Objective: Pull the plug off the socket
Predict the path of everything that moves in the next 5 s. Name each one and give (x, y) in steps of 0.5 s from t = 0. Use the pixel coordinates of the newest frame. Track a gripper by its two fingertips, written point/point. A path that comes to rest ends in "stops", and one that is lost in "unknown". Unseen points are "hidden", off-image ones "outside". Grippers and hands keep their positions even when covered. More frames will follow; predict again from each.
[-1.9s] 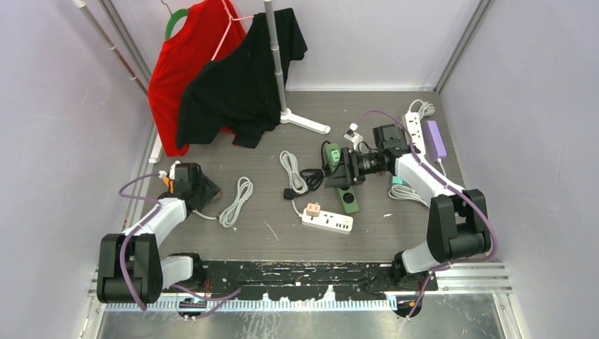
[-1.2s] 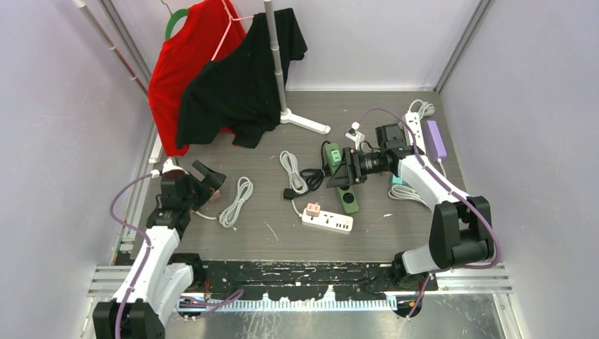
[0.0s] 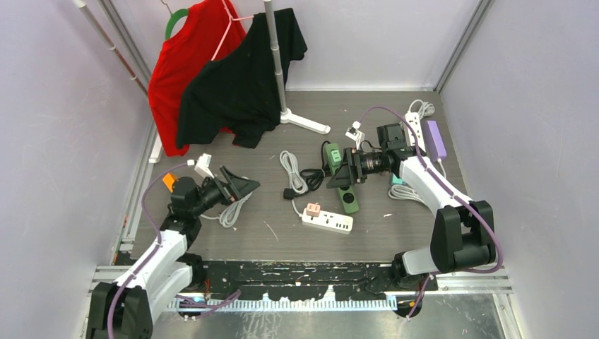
robot's left gripper: (248, 188)/(258, 183) (262, 192)/(272, 191) (271, 198)/(282, 198) (275, 202)/(286, 204) (274, 203)/(285, 206) (272, 202)/(284, 205) (273, 206)/(285, 205) (284, 220)/(298, 215) (294, 220)/(306, 214) (306, 218)/(313, 213) (309, 216)/(313, 213)
robot's right gripper: (327, 185)/(333, 183) (327, 185)/(333, 183) (328, 185)/(333, 182) (329, 188)/(334, 181) (323, 220)/(323, 197) (312, 213)/(315, 196) (316, 205)/(318, 198) stops

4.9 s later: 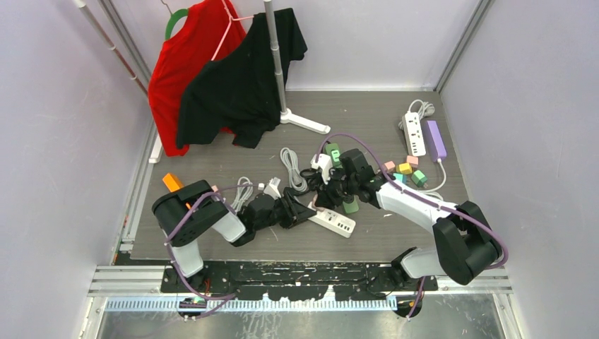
white power strip: (330, 219) (329, 220) (327, 220) (326, 220) (325, 220) (325, 219) (324, 219) (322, 220) (319, 220) (317, 219) (313, 219)
robot's left gripper: (310, 216)/(314, 213) (308, 215)/(312, 212) (309, 214)/(312, 211) (309, 215)/(312, 211) (307, 214)/(310, 211) (307, 213)/(310, 210) (306, 212)/(310, 209) (305, 213)/(308, 209) (301, 210)/(305, 207) (301, 206)/(304, 204) (297, 205)/(301, 202)

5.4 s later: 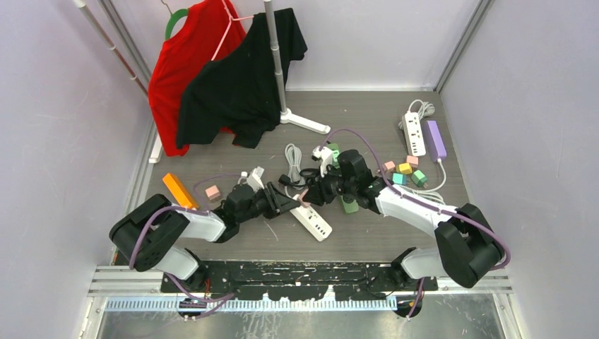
pink cube plug: (305, 198) (307, 198) (309, 197) (311, 196) (312, 195) (314, 190) (322, 178) (320, 182) (318, 187) (316, 189) (315, 190)
robot's left gripper: (294, 205)/(298, 203) (295, 204)/(299, 201) (298, 204)/(302, 202) (299, 201)/(303, 199) (299, 198)/(303, 196) (298, 196)/(303, 194) (289, 201)/(294, 198) (274, 204)/(288, 201) (260, 199)/(276, 205) (282, 206)/(298, 225) (295, 192)/(312, 216)
robot's right gripper: (304, 197)/(309, 193) (306, 196)/(311, 192) (308, 198)/(313, 194) (310, 196)/(314, 193) (314, 192)/(319, 189) (314, 190)/(319, 187) (314, 182)/(318, 179) (322, 182)/(325, 179) (319, 186)/(321, 185) (317, 187)/(319, 186) (314, 189)/(317, 189)

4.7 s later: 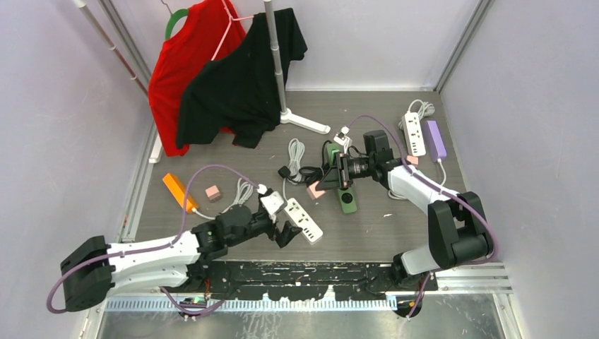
pink cube plug: (315, 190) (314, 191) (312, 191) (258, 184) (221, 189) (216, 203) stops
robot's left gripper: (286, 204)/(302, 227) (299, 185)/(317, 206) (307, 190)/(314, 199) (257, 189)/(267, 191) (212, 204)/(221, 199) (203, 202)/(223, 187) (222, 190)/(240, 178) (245, 190)/(256, 182) (249, 190)/(259, 183) stops
robot's right gripper: (316, 188)/(318, 187) (313, 191)/(315, 190) (312, 190)/(314, 189) (313, 189)/(322, 186) (315, 189)/(325, 185) (318, 189)/(329, 183) (335, 175)/(348, 167) (341, 174)/(357, 166) (337, 180)/(354, 171) (337, 182)/(355, 172) (336, 185)/(354, 174)

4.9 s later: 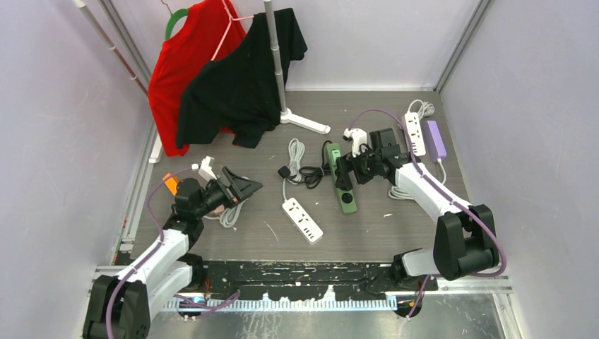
green power strip: (342, 178) (342, 178) (342, 178) (342, 177) (351, 179) (361, 186) (368, 213) (370, 220) (372, 223) stops
green cube plug: (335, 155) (335, 155) (335, 155) hidden hidden (342, 172) (355, 204) (355, 219) (354, 233) stops
black coiled cord: (305, 175) (305, 175) (305, 175) (305, 175) (309, 182) (313, 191) (310, 193) stops
robot's left gripper: (252, 192)/(261, 184) (252, 193)/(261, 185) (252, 193)/(261, 185) (252, 193)/(261, 185) (252, 193)/(261, 185) (253, 194)/(262, 188) (262, 199)/(271, 197) (281, 205)/(292, 216) (284, 203)/(294, 220) (286, 202)/(296, 219) (289, 204)/(298, 221)
robot's right gripper: (336, 185)/(354, 174) (337, 186)/(354, 175) (335, 188)/(353, 176) (335, 192)/(350, 182) (346, 186)/(357, 177) (363, 201)/(370, 188) (375, 225)/(378, 212) (379, 228)/(376, 214) (378, 232)/(374, 213) (371, 235)/(369, 210) (363, 230)/(364, 212)

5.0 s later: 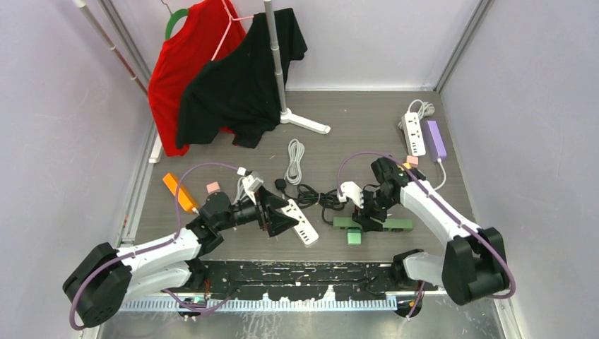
green power strip: (373, 224) (373, 225) (361, 210) (352, 200) (351, 200) (353, 203) (352, 204) (353, 204) (348, 203) (335, 196) (331, 195)
green cube plug: (354, 237) (354, 237) (341, 220) (331, 208) (329, 207) (331, 213) (331, 216) (331, 216) (331, 212) (331, 202) (334, 193)
robot's left gripper: (290, 204)/(298, 221) (297, 210)/(304, 229) (302, 206)/(311, 223) (305, 190)/(313, 200) (292, 182)/(301, 197) (301, 190)/(307, 209) (313, 188)/(315, 207) (326, 203)/(325, 210) (322, 201)/(323, 206) (317, 199)/(320, 200) (320, 197)/(324, 196)
robot's right gripper: (364, 230)/(364, 213) (366, 230)/(366, 220) (356, 209)/(356, 200) (345, 201)/(345, 194) (344, 201)/(344, 195) (344, 206)/(344, 198) (344, 207)/(343, 200) (344, 208)/(344, 200) (342, 206)/(344, 190) (340, 202)/(344, 180) (342, 219)/(341, 192)

